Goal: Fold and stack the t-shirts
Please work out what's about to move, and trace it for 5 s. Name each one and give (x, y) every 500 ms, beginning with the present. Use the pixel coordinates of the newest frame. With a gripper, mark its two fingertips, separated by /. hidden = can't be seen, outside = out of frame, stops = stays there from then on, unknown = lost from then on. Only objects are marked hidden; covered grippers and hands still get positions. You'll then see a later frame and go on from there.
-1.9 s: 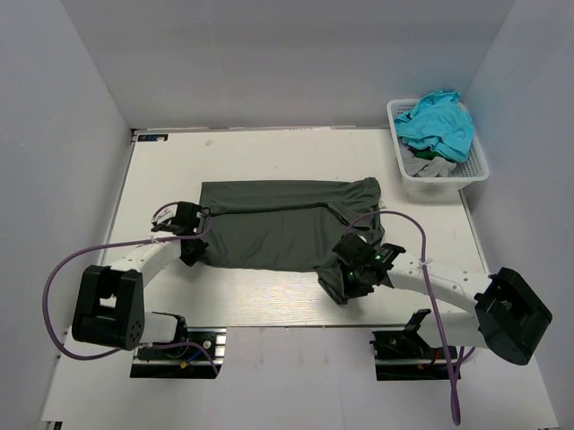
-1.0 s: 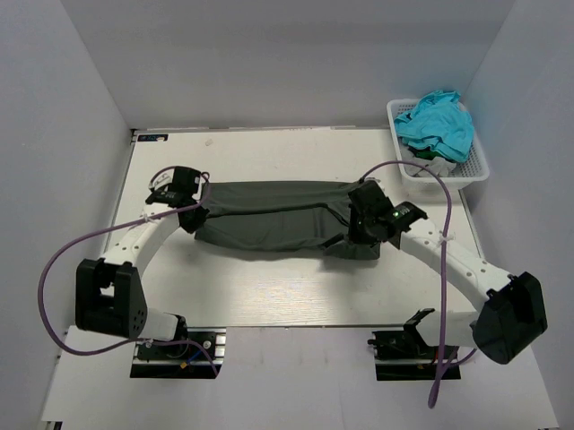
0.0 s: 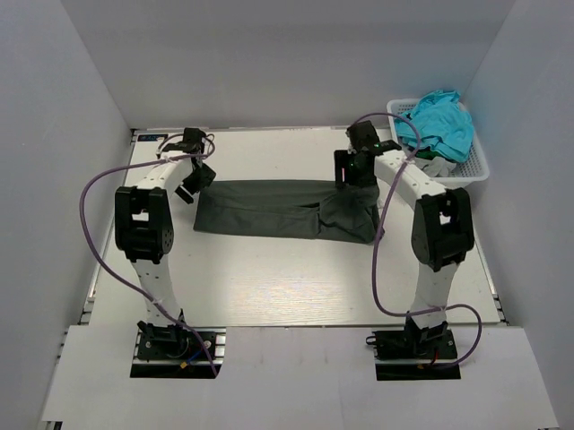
dark grey t-shirt: (290, 210) (290, 210) (290, 210) (290, 210) (288, 210) (287, 210) (286, 209) (285, 208) (284, 208) (284, 208) (282, 219)
robot's left gripper: (191, 202)/(206, 186) (190, 191)/(211, 173) (208, 201)/(230, 186) (209, 204)/(230, 190) (206, 204)/(228, 190) (206, 205)/(228, 191) (204, 205)/(226, 191) (203, 206)/(225, 192) (202, 203)/(225, 190) (203, 198)/(226, 186) (226, 261)/(252, 250)
robot's right gripper: (338, 187)/(359, 186) (346, 200)/(373, 196) (333, 194)/(352, 188) (343, 193)/(352, 191) (346, 194)/(352, 192) (344, 197)/(349, 195) (349, 196)/(349, 196) (361, 194)/(361, 194) (344, 181)/(368, 179) (339, 215)/(362, 218) (319, 178)/(339, 181)

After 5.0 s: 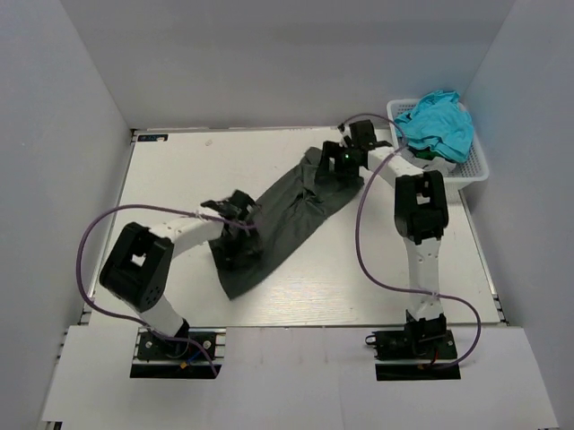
dark grey t-shirt: (282, 219) (294, 234) (297, 236) (294, 231) (304, 204) (305, 202) (305, 202) (305, 202) (309, 207) (308, 201) (308, 183)
robot's left gripper: (232, 269)/(259, 259) (261, 273)/(291, 268) (226, 261)/(258, 255) (220, 267)/(252, 260) (231, 268)/(262, 264) (235, 270)/(265, 264) (250, 272)/(276, 268) (268, 270)/(273, 269) (273, 271)/(273, 271) (280, 261)/(280, 261) (287, 198)/(287, 198)
robot's right gripper: (316, 175)/(336, 178) (306, 165)/(327, 161) (298, 212)/(322, 209) (295, 205)/(319, 205) (303, 180)/(325, 177) (324, 246)/(348, 249) (323, 268)/(341, 273) (326, 276)/(326, 276) (336, 286)/(336, 286) (325, 260)/(325, 260) (329, 204)/(329, 204)

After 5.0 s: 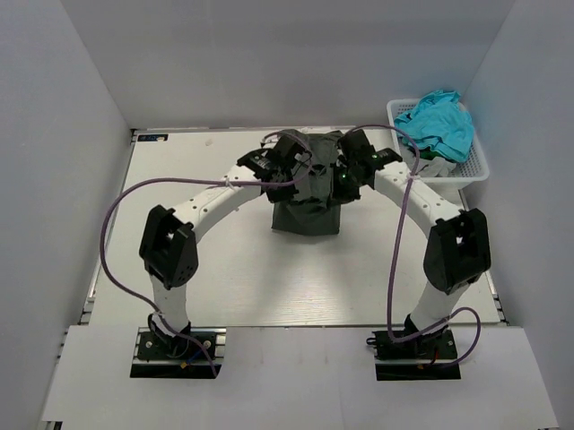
dark grey t-shirt: (308, 183) (309, 179) (309, 179) (309, 178) (309, 178) (309, 178) (309, 178) (309, 178) (309, 178) (308, 180) (307, 194)
robot's left gripper: (287, 198)/(287, 198) (283, 175)/(283, 175) (285, 170)/(285, 170) (268, 154)/(293, 148) (246, 206)/(272, 201) (223, 235)/(251, 227) (225, 237)/(253, 230) (251, 219)/(277, 214) (269, 214)/(280, 212) (280, 214)/(280, 214) (277, 236)/(277, 236)
robot's right gripper: (329, 204)/(329, 204) (333, 181)/(333, 181) (336, 179)/(336, 179) (328, 151)/(349, 157) (309, 184)/(329, 186) (280, 184)/(298, 184) (287, 151)/(306, 153) (333, 201)/(357, 205) (328, 220)/(350, 225) (333, 223)/(334, 223) (338, 237)/(338, 237)

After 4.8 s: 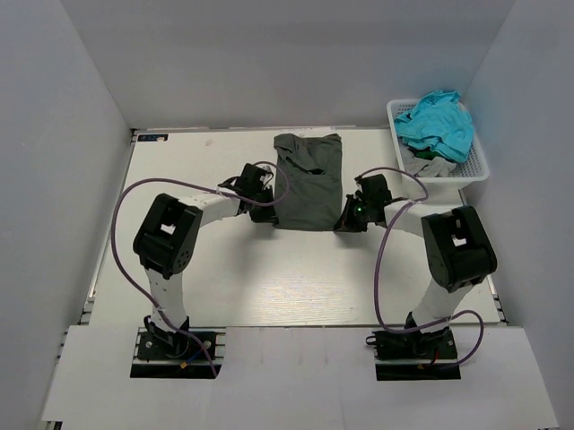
dark grey t-shirt: (308, 184) (306, 213) (303, 238) (295, 237) (291, 239) (288, 238) (287, 229) (293, 216) (298, 211) (297, 212) (295, 235)
robot's left gripper: (278, 221)/(278, 221) (276, 248)/(276, 248) (276, 236)/(276, 236) (262, 244)/(262, 244) (252, 246)/(252, 246) (254, 229)/(254, 229) (256, 204)/(256, 204) (251, 185)/(267, 175) (256, 171)/(279, 161) (273, 213)/(296, 204) (270, 252)/(295, 246)
robot's right gripper: (335, 228)/(335, 228) (344, 251)/(344, 251) (344, 240)/(344, 240) (321, 238)/(321, 238) (323, 244)/(323, 244) (326, 232)/(326, 232) (327, 214)/(327, 214) (326, 193)/(326, 193) (328, 165)/(342, 173) (312, 204)/(329, 210) (310, 247)/(327, 251)

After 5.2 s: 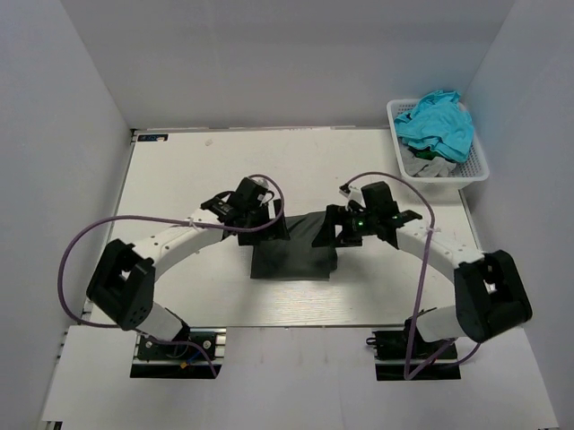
dark grey t-shirt: (294, 248) (294, 248) (294, 248) (294, 248) (293, 246) (290, 243) (288, 240) (288, 239) (288, 239) (283, 236) (258, 220)
robot's left gripper: (261, 242)/(288, 237) (250, 225)/(265, 227) (254, 219)/(272, 227) (258, 222)/(271, 229) (265, 217)/(265, 217) (260, 216)/(260, 216) (260, 213)/(260, 213) (244, 191)/(273, 193) (244, 223)/(270, 226) (264, 229)/(264, 229) (238, 199)/(238, 199)
robot's right gripper: (312, 244)/(330, 244) (318, 223)/(340, 221) (316, 220)/(338, 215) (315, 219)/(336, 215) (315, 218)/(332, 216) (322, 216)/(322, 216) (323, 218)/(323, 218) (313, 196)/(334, 196) (326, 208)/(349, 208) (344, 214)/(370, 213) (349, 219)/(376, 219)

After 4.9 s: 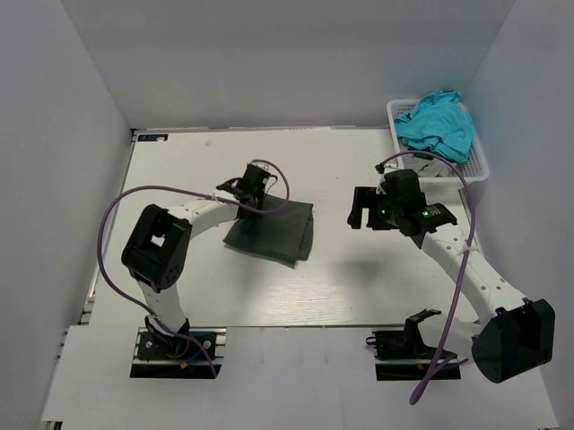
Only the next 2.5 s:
dark grey t-shirt: (271, 230) (214, 186) (183, 162) (177, 158) stops
robot's left gripper: (251, 214)/(251, 214) (193, 182)/(193, 182) (158, 156)/(158, 156) (134, 147)/(159, 144) (165, 163)/(192, 154) (191, 219)/(217, 210)
robot's right gripper: (349, 220)/(376, 220) (344, 199)/(371, 199) (336, 190)/(362, 191) (334, 188)/(360, 189) (343, 197)/(369, 199) (350, 232)/(374, 234)

